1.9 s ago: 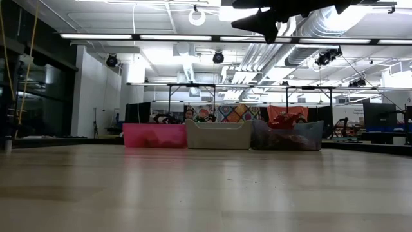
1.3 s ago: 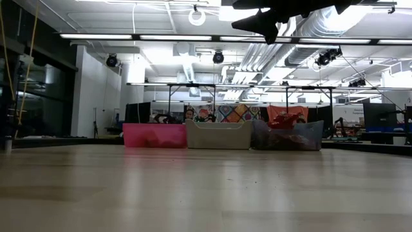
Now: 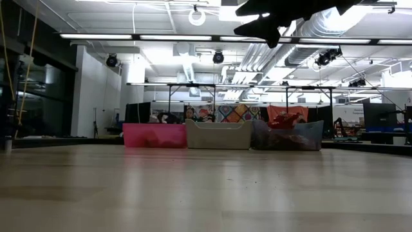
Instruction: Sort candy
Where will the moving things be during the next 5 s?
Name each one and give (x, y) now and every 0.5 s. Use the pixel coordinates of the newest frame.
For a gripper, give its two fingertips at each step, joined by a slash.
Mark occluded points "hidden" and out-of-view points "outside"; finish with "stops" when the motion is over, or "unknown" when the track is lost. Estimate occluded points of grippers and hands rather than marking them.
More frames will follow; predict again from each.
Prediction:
red candy packet: hidden hidden hidden (111, 13) (186, 4) (184, 4) hidden hidden hidden hidden hidden
robot's left gripper: outside outside outside (121, 17)/(121, 17) (185, 7)/(185, 7) (176, 17)/(176, 17) (153, 105)/(154, 105) (175, 61)/(179, 54) outside outside (118, 18)/(118, 18)
robot's right gripper: (235, 16)/(234, 32) (235, 20)/(236, 36) (237, 27)/(238, 42) outside/(229, 14) outside outside outside/(228, 3) outside outside outside outside

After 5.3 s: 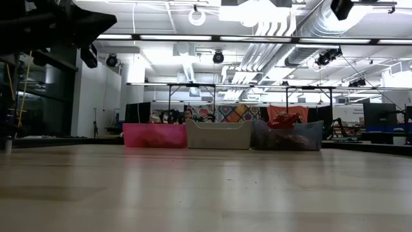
robot's right gripper: outside outside (323, 15)/(323, 15) (321, 34)/(321, 34) (323, 65)/(323, 65) (325, 74)/(325, 74) stops

